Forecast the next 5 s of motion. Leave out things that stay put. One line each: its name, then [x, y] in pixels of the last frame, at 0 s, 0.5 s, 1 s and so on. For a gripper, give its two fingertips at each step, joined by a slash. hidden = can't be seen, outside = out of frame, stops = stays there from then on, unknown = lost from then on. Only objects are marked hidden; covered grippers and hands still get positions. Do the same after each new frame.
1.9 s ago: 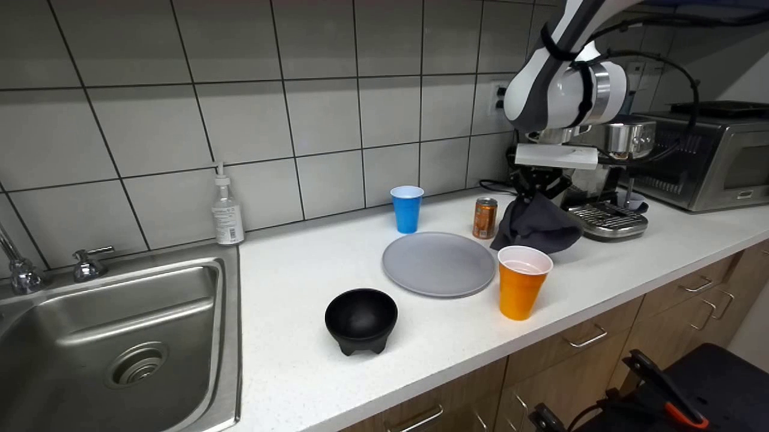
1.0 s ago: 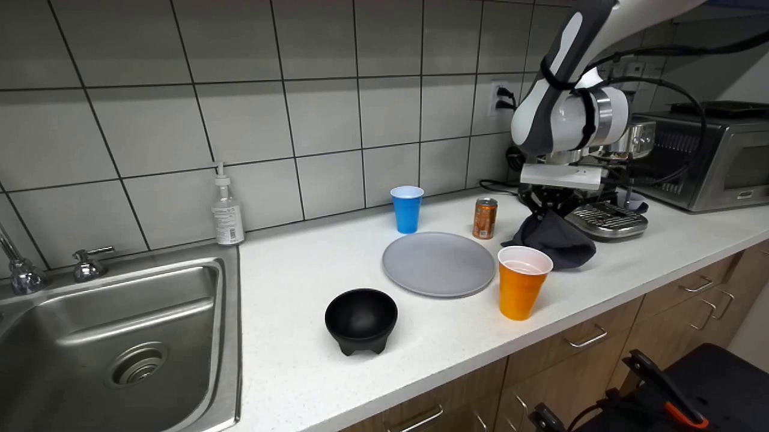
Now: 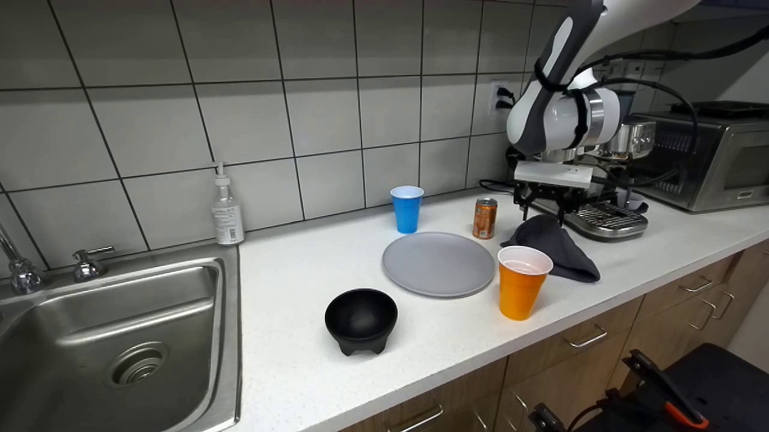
gripper: [560, 225]/[528, 220] [552, 211]/[514, 206] [527, 205]/[489, 201] [502, 205]/[465, 201] [479, 198]/[442, 192] [455, 197]/[421, 188] [441, 199]/[412, 189] [434, 203]/[406, 195] [431, 203]/[404, 196] [423, 204]/[411, 201] [417, 203]/[417, 203]

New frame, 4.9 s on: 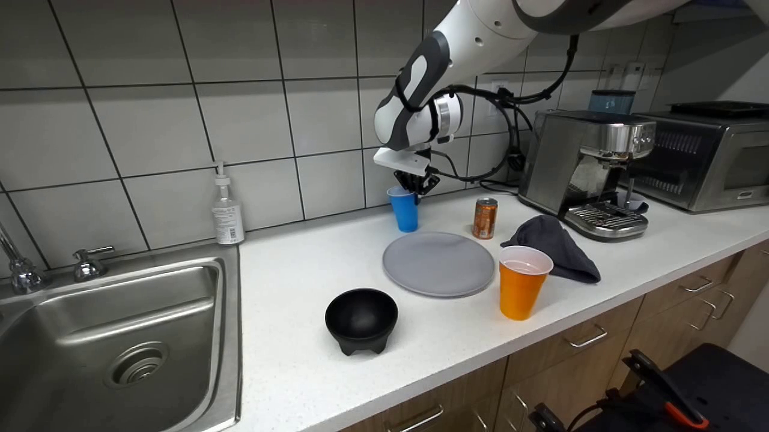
blue plastic cup: [405, 208] [403, 205] [408, 208] [414, 212] [418, 219] [417, 225] stops
gripper: [417, 203]/[417, 203] [416, 200]/[415, 200] [416, 195]/[415, 194] [426, 202]/[425, 202] [435, 213]/[434, 213] [432, 221]/[431, 221] [436, 222]/[425, 220] [446, 216]/[416, 209] [457, 210]/[421, 201] [480, 211]/[440, 203] [505, 216]/[463, 209]

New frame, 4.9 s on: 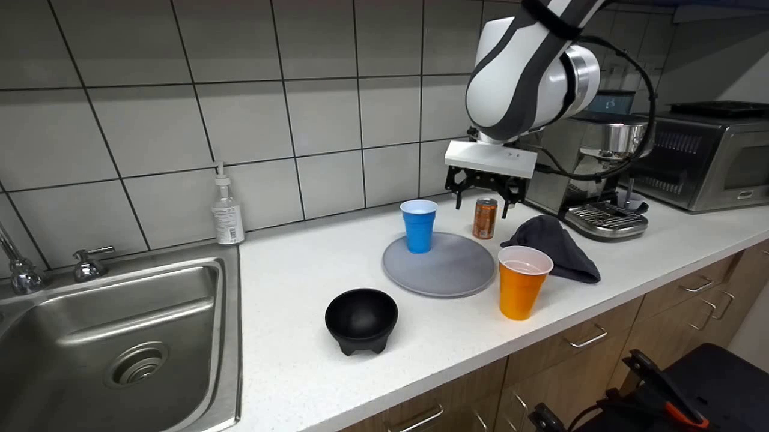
gripper: [502, 215]/[460, 208] [522, 226]/[477, 216] [544, 235]/[494, 223] [561, 229]/[510, 215] [564, 230]/[512, 218] [558, 237]/[505, 226] [544, 248]/[492, 237] [525, 252]/[478, 241] [516, 259]/[470, 249] [508, 262]/[477, 255] [497, 259]/[493, 258]

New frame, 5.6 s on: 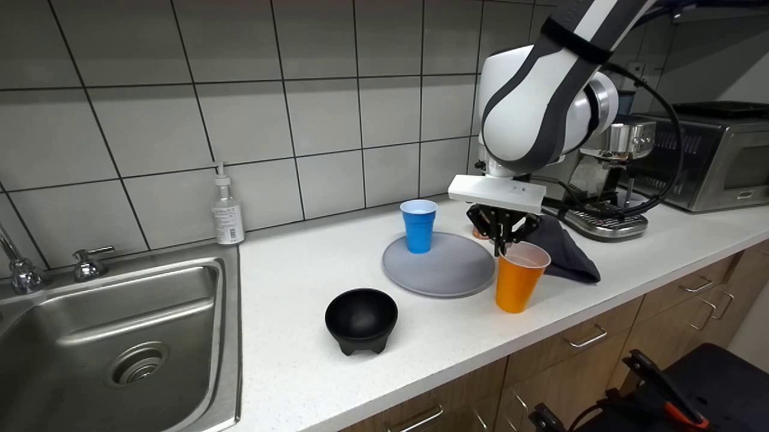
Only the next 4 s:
orange plastic cup: [519, 276] [517, 269] [506, 260] [485, 251] [465, 250] [451, 251] [442, 251] stops
gripper: [501, 255]/[499, 254] [504, 248]/[502, 247] [494, 240]/[491, 239] [471, 229]/[468, 229] [450, 230]/[448, 230] [438, 232]/[435, 232] [446, 232]/[423, 228] [452, 227]/[413, 221] [462, 216]/[422, 209]

